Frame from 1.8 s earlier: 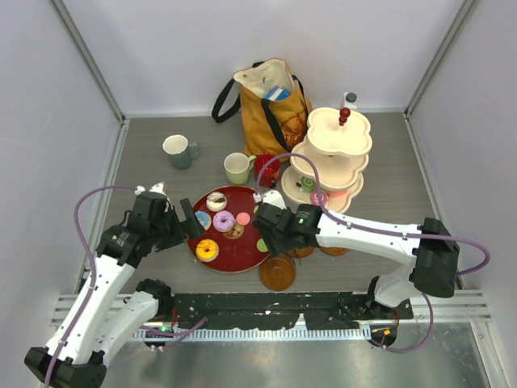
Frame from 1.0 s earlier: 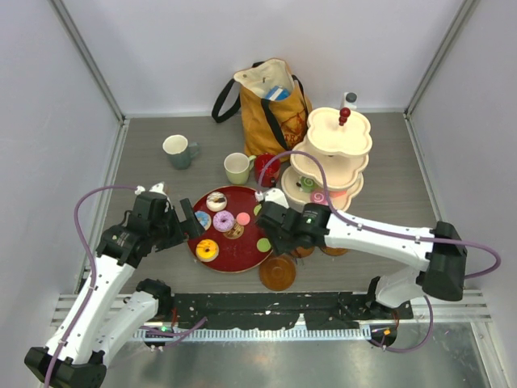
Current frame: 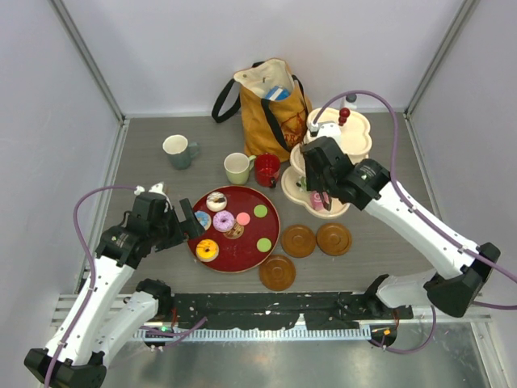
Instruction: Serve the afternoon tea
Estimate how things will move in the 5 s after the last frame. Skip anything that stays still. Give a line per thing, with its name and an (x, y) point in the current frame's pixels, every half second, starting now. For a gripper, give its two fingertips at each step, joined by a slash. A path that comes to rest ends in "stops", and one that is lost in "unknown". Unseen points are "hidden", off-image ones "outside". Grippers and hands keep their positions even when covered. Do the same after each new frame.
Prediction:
metal tongs: (317, 179) (318, 178) (310, 182) (288, 194) (270, 220) (264, 231) (263, 231) (265, 229) (285, 207) (329, 191) (336, 191)
pink macaron: (243, 218) (243, 218) (243, 218) (243, 218) (243, 218) (243, 218) hidden hidden (265, 179) (318, 163) (325, 167)
robot's right gripper: (312, 178)/(326, 176) (312, 179)/(330, 177) (310, 180)/(328, 177) (285, 197)/(300, 189) (266, 229)/(279, 218) (263, 239)/(274, 228) (260, 236)/(270, 227) (263, 235)/(272, 227) (278, 212)/(289, 205) (327, 189)/(340, 188) (332, 195)/(345, 193)

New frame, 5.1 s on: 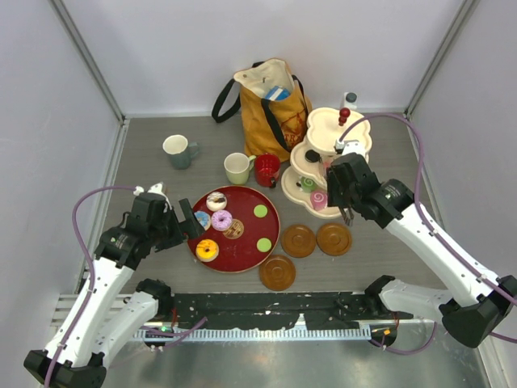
metal tongs: (336, 192) (334, 192) (313, 199) (281, 225) (273, 227) (271, 228) (271, 228) (271, 227) (284, 211) (320, 193) (340, 192)
green macaron: (260, 211) (260, 211) (260, 211) (260, 211) hidden hidden hidden hidden (267, 190) (307, 166) (333, 165)
robot's right gripper: (331, 196)/(346, 194) (328, 196)/(348, 194) (307, 207)/(323, 200) (277, 232)/(292, 223) (271, 235)/(287, 227) (268, 234)/(282, 227) (268, 233)/(280, 227) (270, 232)/(281, 227) (272, 220)/(283, 214) (321, 195)/(334, 194) (337, 195)/(350, 195)

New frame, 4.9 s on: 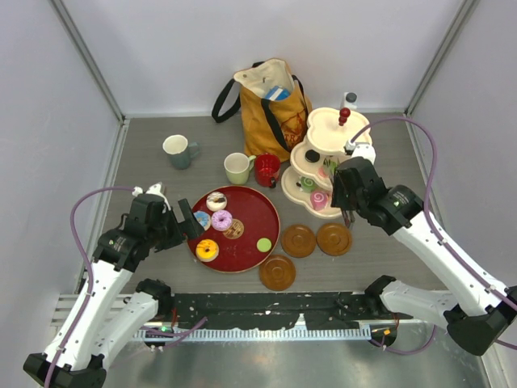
metal tongs: (338, 192) (345, 192) (349, 195) (337, 204) (312, 224) (286, 245) (280, 249) (281, 248) (283, 243) (295, 208) (328, 205)
green macaron: (330, 164) (338, 168) (342, 170) stops
green macaron: (263, 245) (263, 245) (263, 245) (263, 245) (263, 245) (263, 245) (263, 244) (262, 242) (263, 235) (273, 189) (305, 178)
robot's left gripper: (176, 239)/(203, 229) (176, 239)/(203, 229) (176, 239)/(203, 229) (176, 239)/(203, 229) (176, 239)/(203, 229) (176, 239)/(203, 229) (176, 239)/(203, 229) (176, 237)/(203, 227) (175, 235)/(202, 225) (171, 233)/(198, 222) (170, 227)/(197, 217)
robot's right gripper: (335, 195)/(347, 195) (343, 195)/(358, 196) (344, 195)/(362, 196) (325, 214)/(342, 209) (283, 251)/(295, 238) (281, 259)/(292, 244) (281, 258)/(292, 242) (284, 255)/(292, 244) (279, 247)/(287, 237) (290, 214)/(301, 208) (326, 206)/(338, 202)

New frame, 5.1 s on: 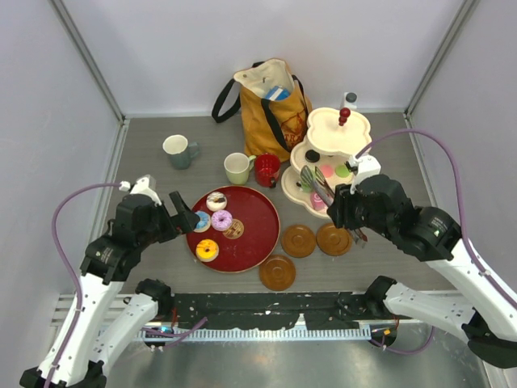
metal tongs: (334, 205) (352, 204) (359, 196) (359, 189) (357, 183) (356, 182) (358, 187) (355, 196) (335, 215) (287, 230) (261, 234)
green macaron: (311, 176) (339, 174) (353, 167) hidden hidden hidden hidden hidden hidden hidden hidden
robot's left gripper: (171, 226)/(198, 216) (184, 218)/(209, 209) (186, 219)/(211, 210) (186, 219)/(211, 211) (183, 219)/(209, 211) (180, 220)/(206, 212) (177, 223)/(203, 215) (177, 225)/(203, 216) (172, 231)/(198, 220) (170, 234)/(197, 223) (169, 234)/(196, 224)
robot's right gripper: (329, 210)/(341, 207) (349, 211)/(362, 210) (354, 198)/(367, 198) (352, 187)/(365, 188) (348, 181)/(361, 181) (347, 179)/(363, 180) (349, 185)/(366, 186) (348, 200)/(365, 200) (330, 222)/(342, 218) (281, 245)/(292, 235) (254, 239)/(266, 226)

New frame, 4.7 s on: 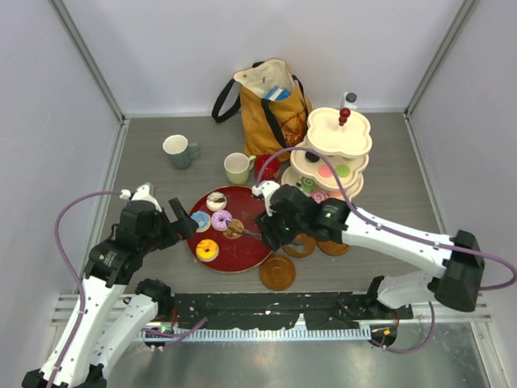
metal tongs: (266, 237) (258, 232) (250, 228) (254, 219) (280, 197) (318, 154) (329, 155) (341, 157) (347, 157) (315, 166) (262, 197)
purple sprinkled donut: (221, 220) (222, 217) (223, 215) (230, 203) (255, 172) (302, 123) (313, 127) (325, 131) stops
robot's left gripper: (170, 235)/(196, 223) (169, 234)/(196, 224) (169, 234)/(195, 224) (167, 234)/(194, 223) (168, 233)/(195, 223) (166, 213)/(194, 202) (167, 210)/(196, 199) (167, 210)/(196, 199) (163, 214)/(192, 202) (155, 221)/(185, 209) (147, 232)/(177, 220)
robot's right gripper: (264, 242)/(276, 231) (252, 243)/(263, 228) (245, 235)/(255, 222) (250, 226)/(261, 215) (277, 203)/(290, 195) (317, 152)/(333, 149) (329, 157)/(344, 156) (334, 162)/(356, 161) (346, 159)/(368, 158) (306, 175)/(324, 166) (251, 209)/(266, 197)

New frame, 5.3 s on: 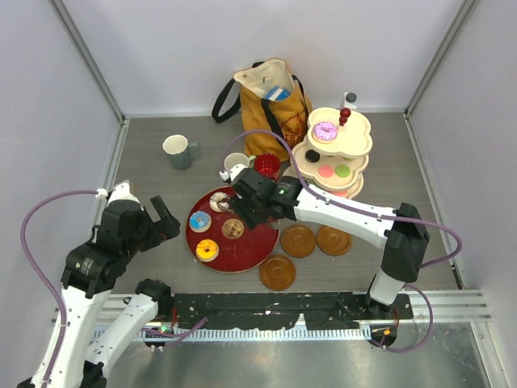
metal tongs: (249, 213) (242, 211) (240, 212) (268, 200) (307, 182) (347, 165) (368, 160) (362, 163) (363, 160) (356, 158) (280, 178)
white chocolate-drizzled donut: (220, 201) (220, 201) (221, 201) (251, 184) (294, 159) (336, 135) (362, 128) (354, 136) stops
robot's left gripper: (148, 235)/(178, 222) (149, 236)/(179, 223) (149, 237)/(179, 224) (153, 226)/(183, 216) (154, 212)/(185, 205) (154, 208)/(185, 202) (168, 204)/(196, 201) (173, 205)/(200, 203) (173, 203)/(199, 201) (166, 204)/(193, 199) (149, 211)/(178, 200)
robot's right gripper: (248, 221)/(261, 209) (241, 223)/(254, 210) (237, 219)/(247, 208) (246, 205)/(258, 195) (288, 183)/(303, 176) (346, 164)/(364, 163) (364, 165)/(382, 165) (356, 168)/(376, 168) (357, 163)/(380, 164) (352, 163)/(374, 161) (276, 181)/(293, 170)

